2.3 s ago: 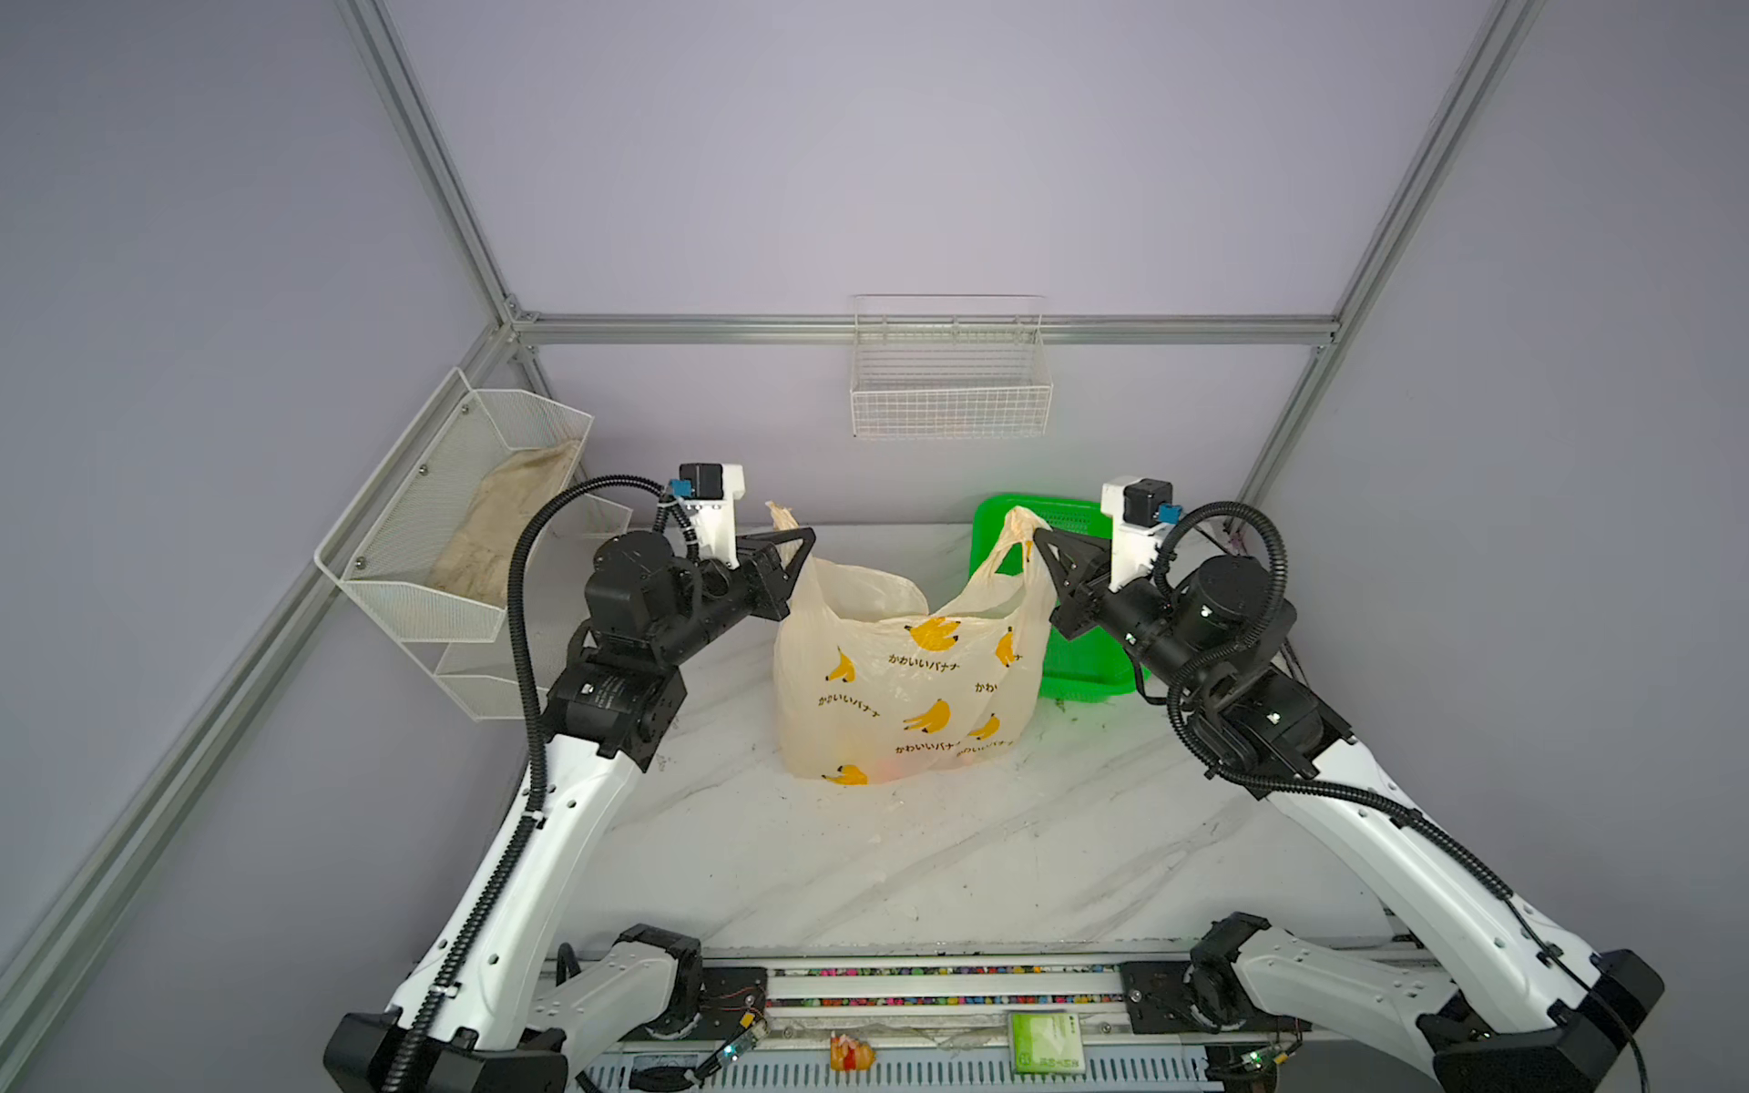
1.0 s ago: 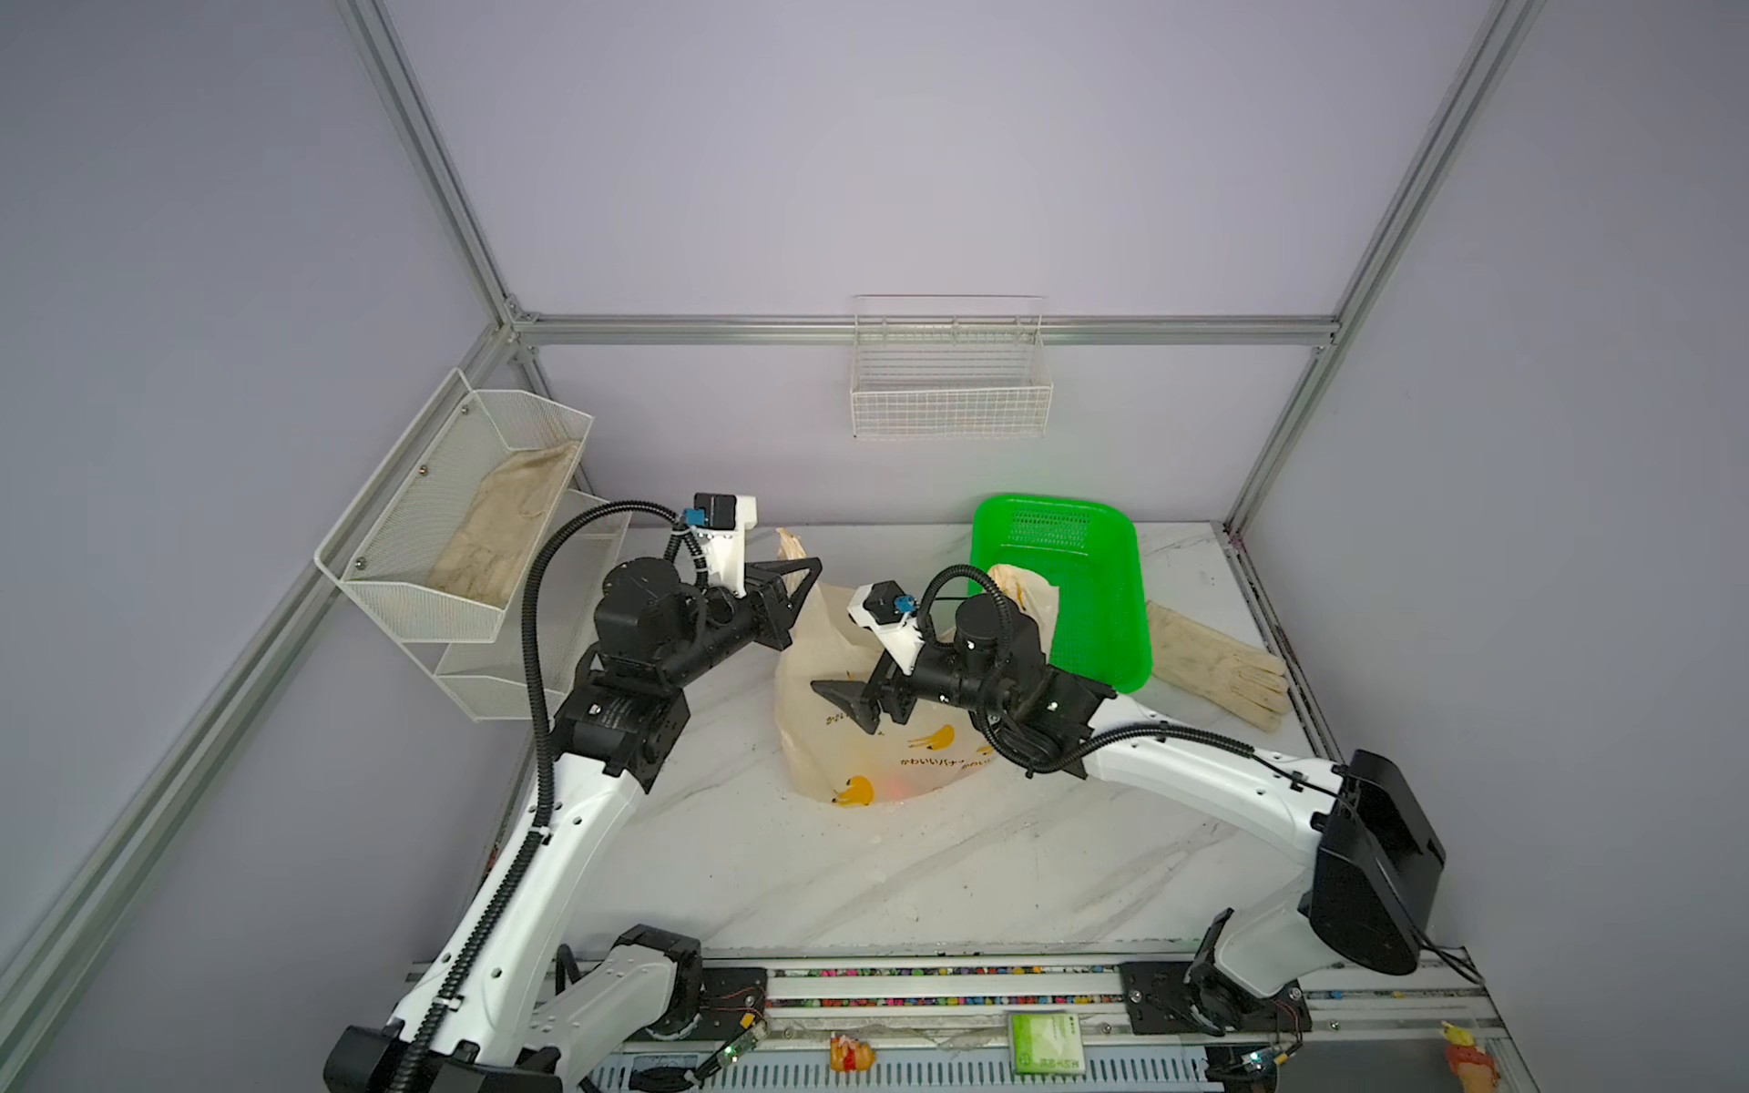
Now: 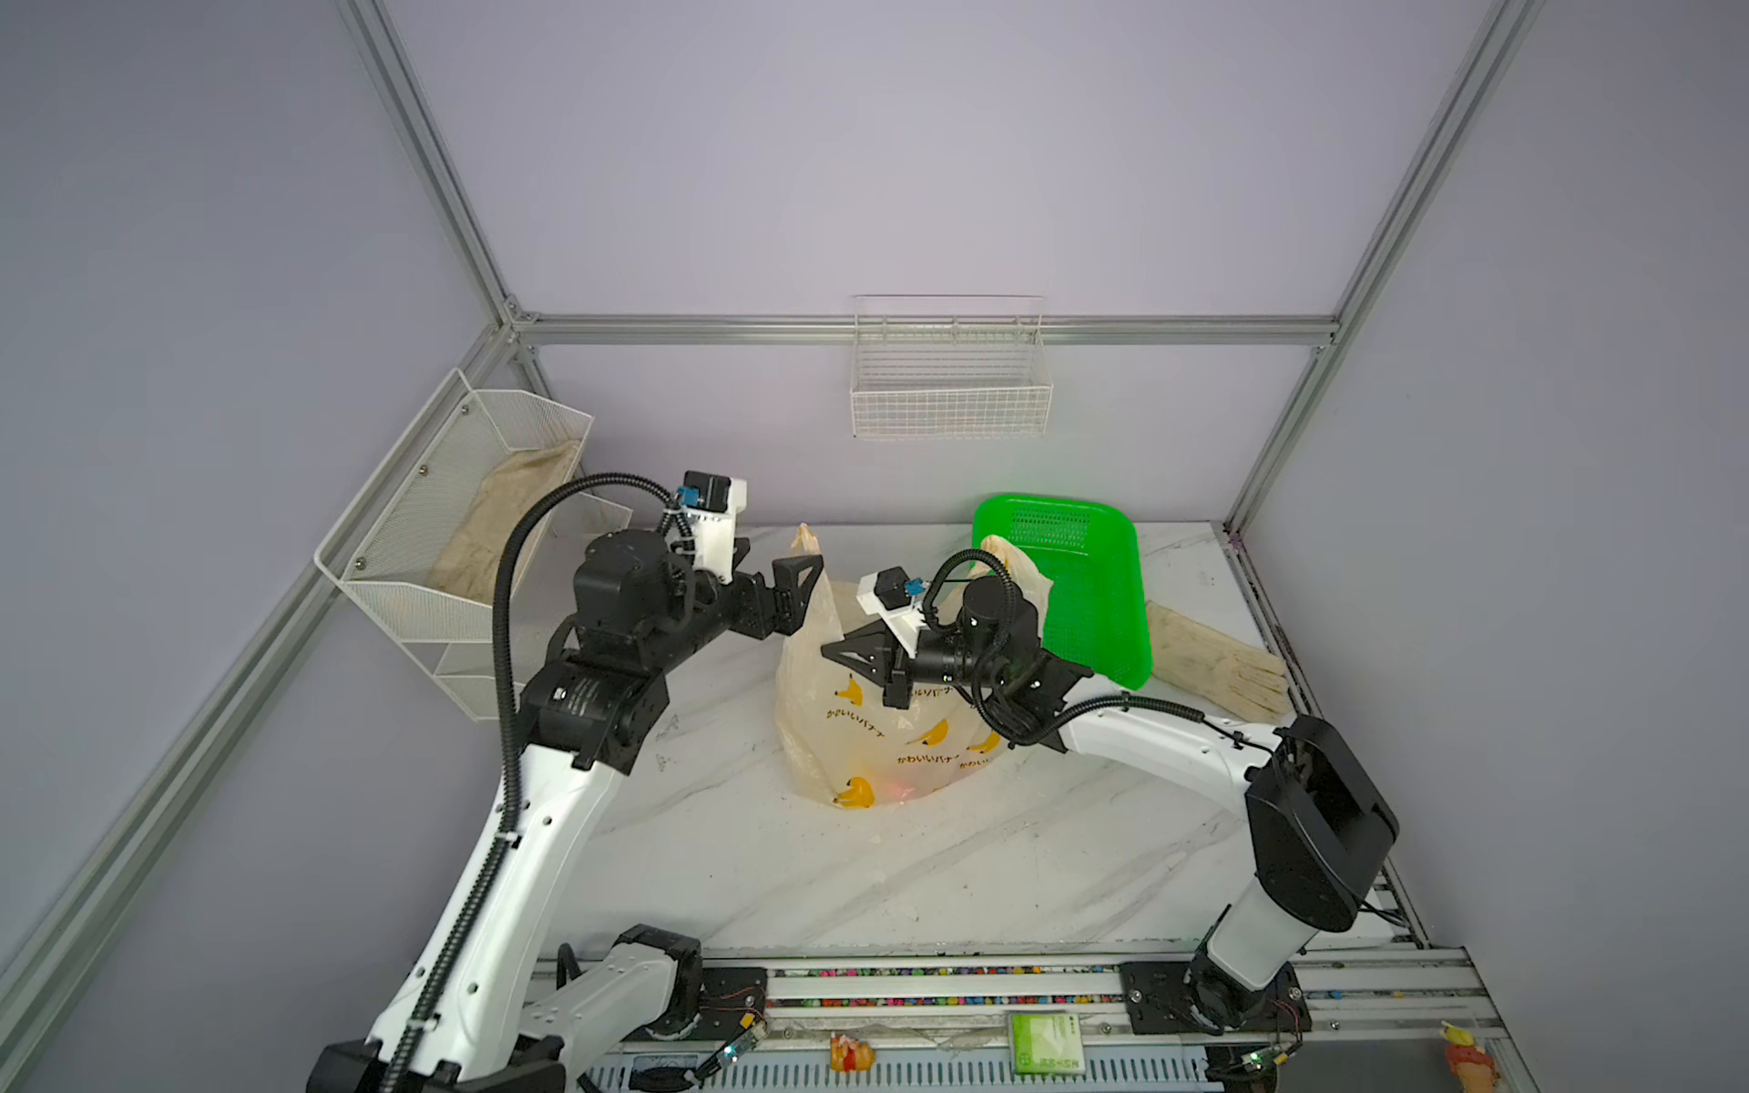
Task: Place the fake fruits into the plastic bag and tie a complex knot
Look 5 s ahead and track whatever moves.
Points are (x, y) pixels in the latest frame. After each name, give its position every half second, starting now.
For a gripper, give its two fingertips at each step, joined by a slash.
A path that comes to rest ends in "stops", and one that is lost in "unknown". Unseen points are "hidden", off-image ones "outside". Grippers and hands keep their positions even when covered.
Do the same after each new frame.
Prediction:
robot's left gripper: (752, 543)/(820, 561) (796, 518)/(849, 541) (828, 527)/(829, 528) (827, 544)/(828, 545) (819, 545)/(820, 545) (807, 555)/(842, 571) (837, 580)/(841, 582) (830, 573)/(831, 573) stops
robot's right gripper: (823, 649)/(824, 648) (825, 650)/(825, 649) (828, 650)/(833, 639) (820, 642)/(853, 574) (785, 659)/(794, 616) (795, 661)/(795, 660) (798, 673)/(798, 669) (770, 683)/(802, 623) (758, 661)/(781, 641) (789, 673)/(795, 669) (763, 670)/(797, 629)

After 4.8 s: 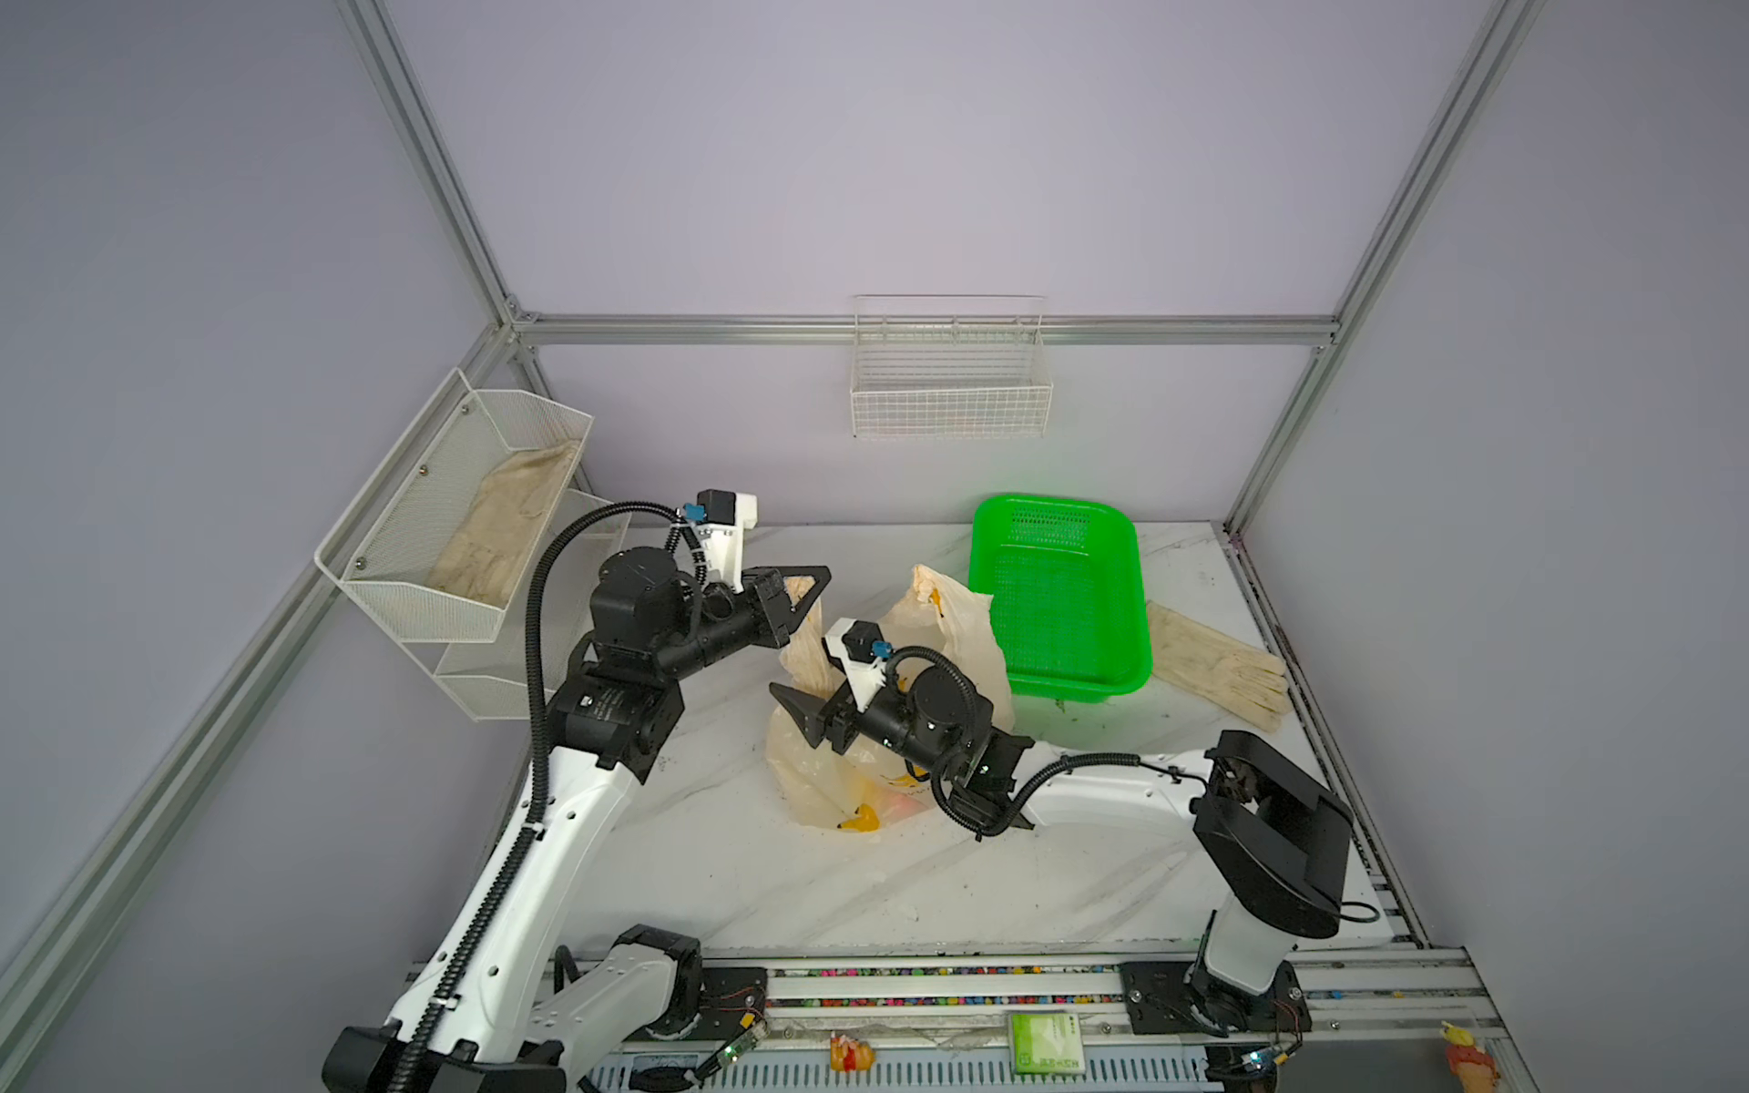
robot's left gripper: (827, 572)/(828, 572) (825, 569)/(826, 569) (822, 569)/(823, 569) (823, 568)/(825, 568) (812, 567)/(813, 567) (812, 561)/(812, 561) (810, 561)/(811, 561) (811, 562)/(812, 562) (788, 561)/(818, 562) (761, 525)/(835, 540) (853, 555)/(922, 579)
robot's right gripper: (770, 689)/(808, 645) (783, 659)/(790, 650) (780, 702)/(803, 671) (758, 688)/(778, 630) (784, 707)/(786, 700) (798, 697)/(822, 656) (856, 688)/(885, 630) (926, 633)/(971, 579) (930, 623)/(934, 618) (932, 600)/(933, 599) (932, 598)/(933, 598)

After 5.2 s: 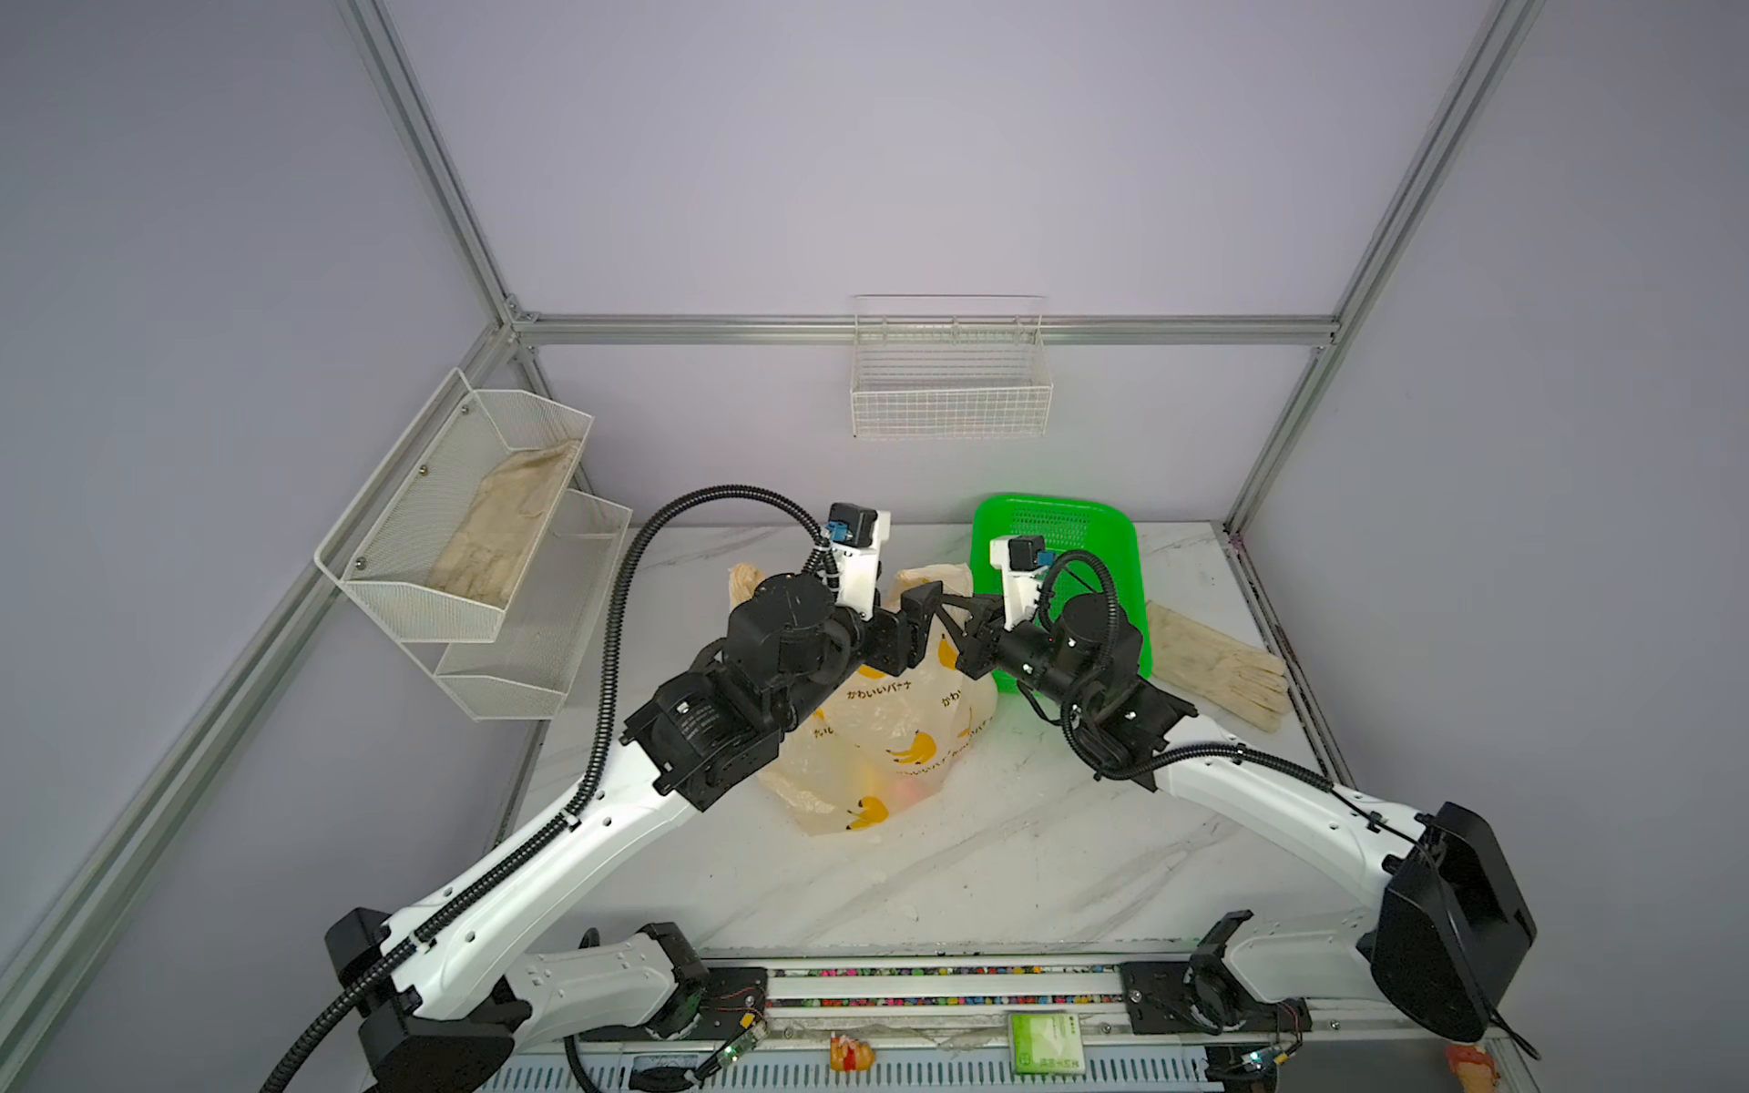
robot's left gripper: (885, 567)/(941, 586) (917, 572)/(935, 578) (905, 571)/(907, 572) (919, 587)/(921, 588) (930, 568)/(931, 569) (914, 566)/(916, 566) (909, 565)/(911, 565) (914, 555)/(916, 556) (916, 554)/(917, 554) (900, 565)/(901, 565) (889, 558)/(901, 559)
robot's right gripper: (932, 597)/(933, 597) (932, 599)/(933, 598) (909, 658)/(940, 604) (906, 637)/(920, 567) (866, 635)/(880, 601) (910, 605)/(913, 603) (917, 637)/(929, 630) (892, 616)/(937, 592) (898, 598)/(934, 593) (931, 631)/(946, 630) (917, 639)/(919, 639)

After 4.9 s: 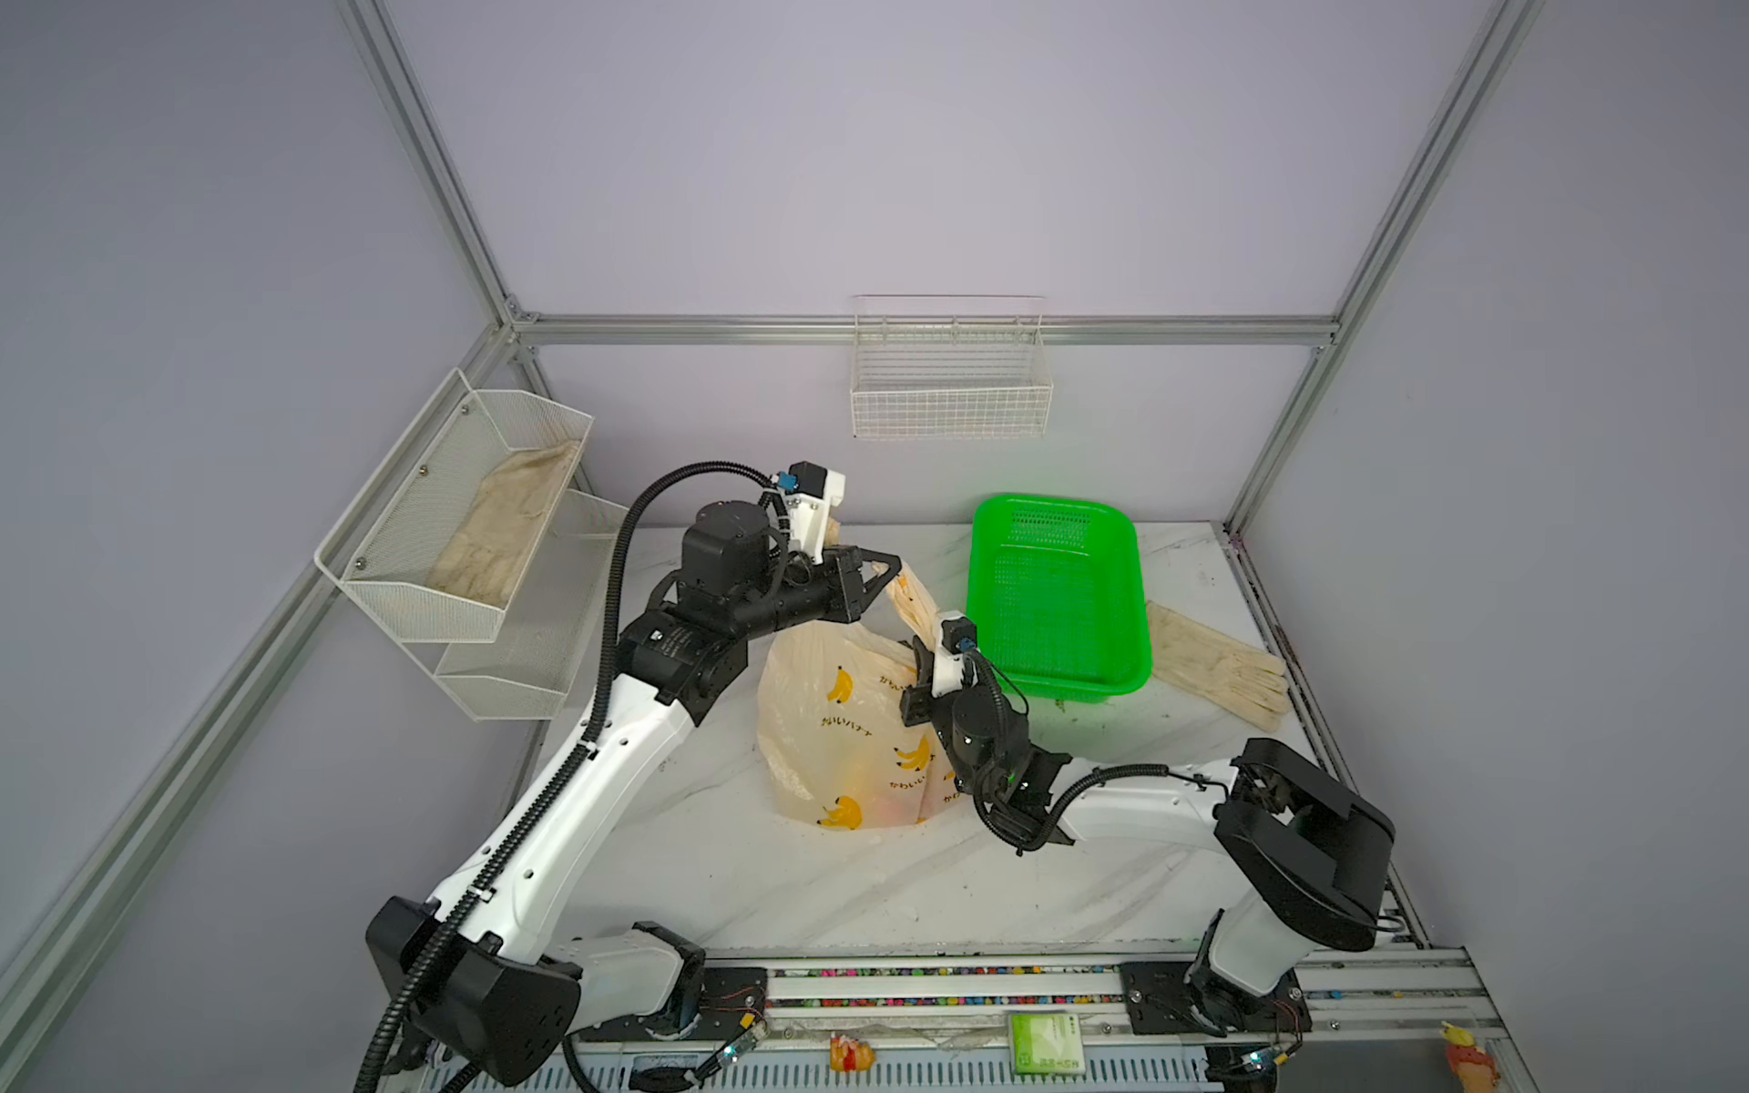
robot's right gripper: (917, 638)/(919, 637) (917, 641)/(918, 640) (917, 642)/(919, 641) (918, 641)/(920, 641) (900, 652)/(957, 620) (915, 654)/(965, 605) (907, 597)/(954, 576) (941, 634)/(958, 629) (916, 654)/(964, 629) (915, 640)/(963, 585) (934, 638)/(967, 578)

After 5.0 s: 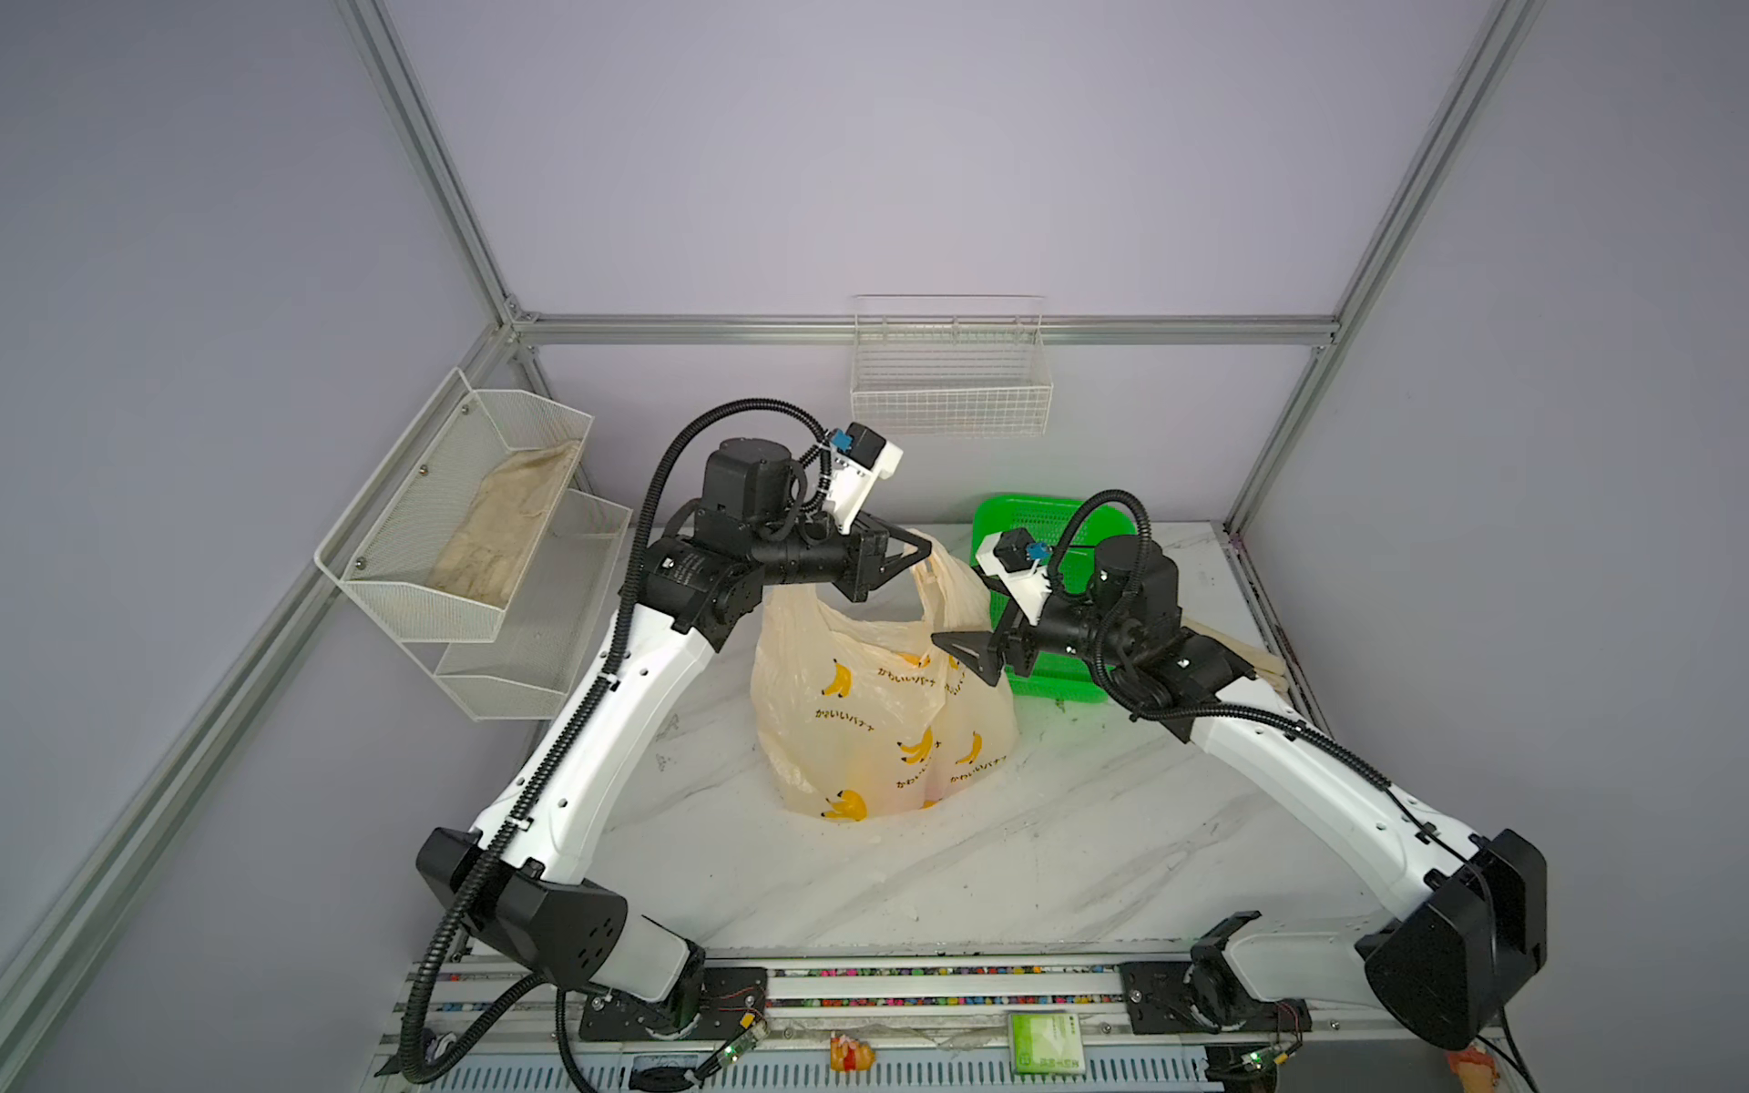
robot's left gripper: (927, 546)/(929, 546) (931, 547)/(932, 548) (939, 536)/(940, 537) (936, 504)/(937, 504) (932, 493)/(933, 493) (925, 513)/(926, 513) (929, 523)/(930, 523) stops
robot's right gripper: (936, 635)/(967, 574) (924, 612)/(925, 580) (913, 644)/(910, 625) (904, 590)/(916, 572) (898, 569)/(927, 554) (935, 612)/(943, 610) (916, 645)/(959, 628) (936, 610)/(993, 565) (979, 587)/(991, 544) (947, 614)/(944, 574) (924, 615)/(919, 580)

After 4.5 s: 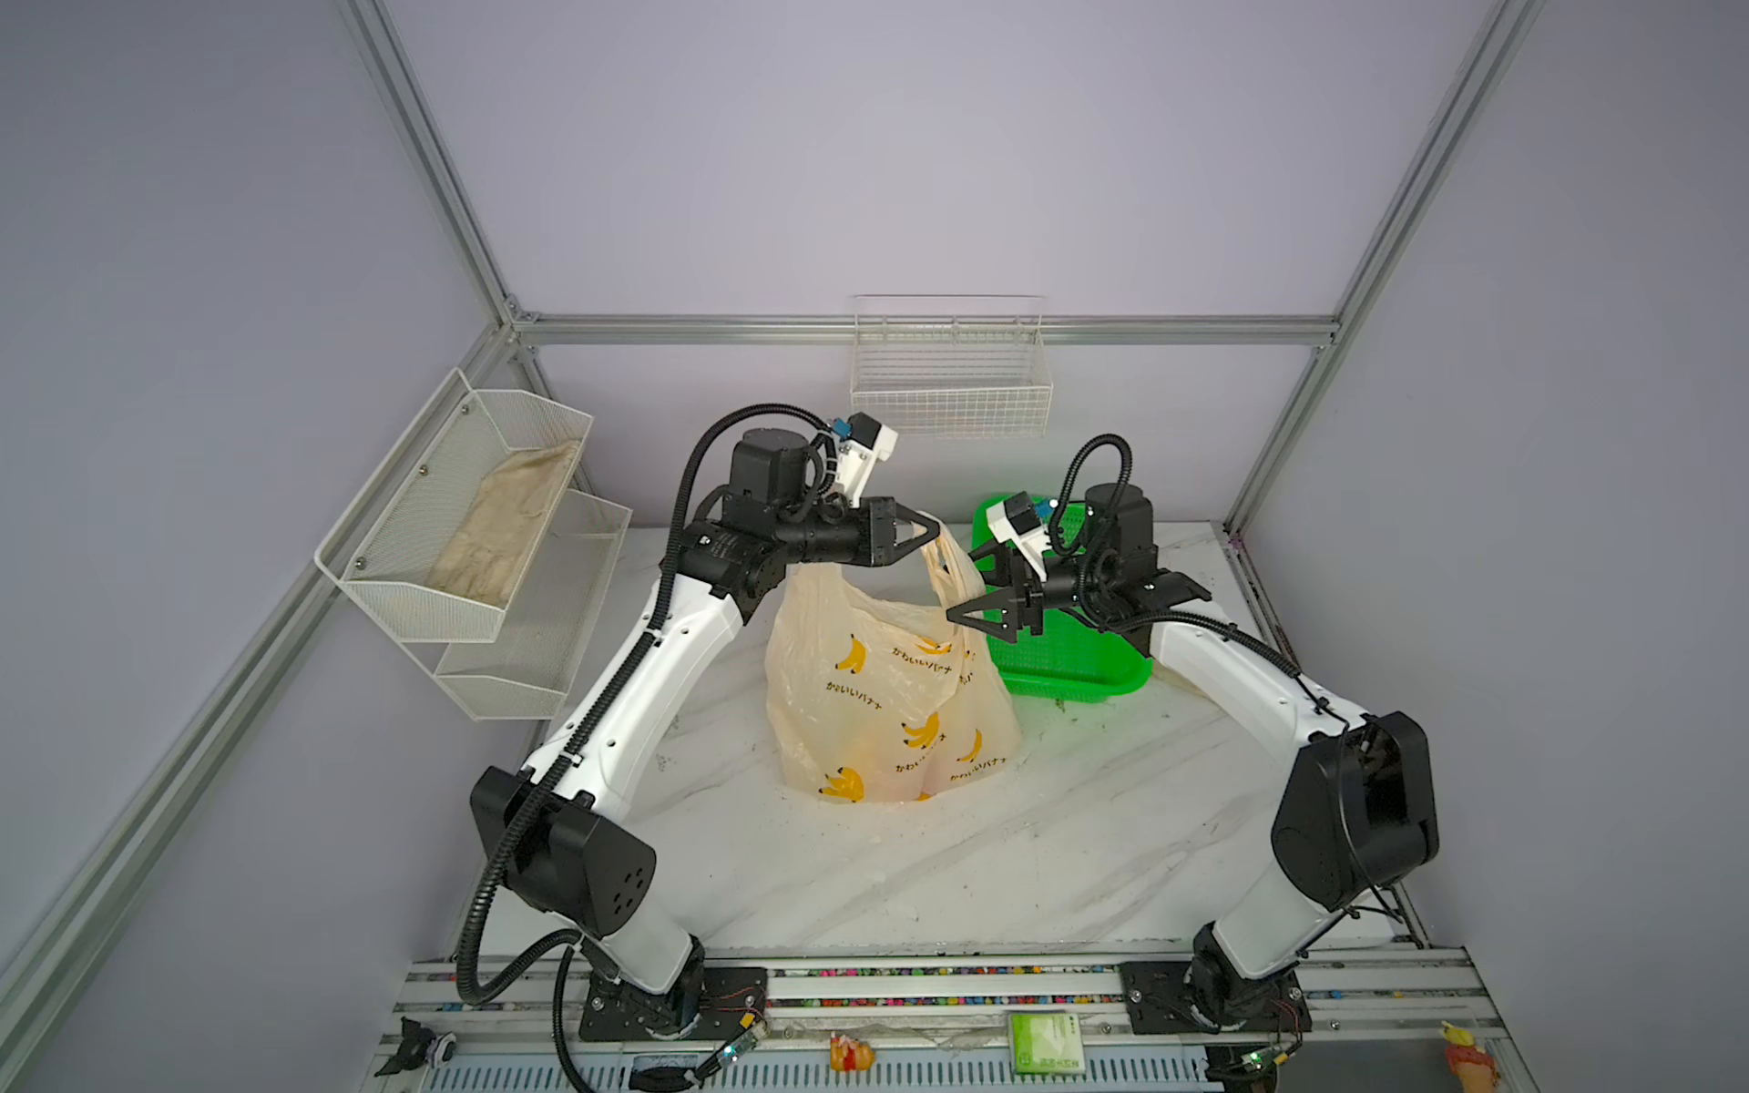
robot's left gripper: (936, 528)/(937, 528) (939, 529)/(940, 529) (939, 528)/(940, 527) (921, 511)/(922, 510) (919, 509)/(924, 508) (832, 490)/(879, 512) (741, 524)/(797, 553) (780, 565)/(810, 588) (805, 540)/(820, 558) (828, 543)/(832, 550) (839, 538)/(839, 539)
robot's right gripper: (947, 614)/(944, 574) (924, 615)/(919, 580) (915, 618)/(910, 594) (931, 614)/(931, 587) (933, 594)/(934, 590) stops

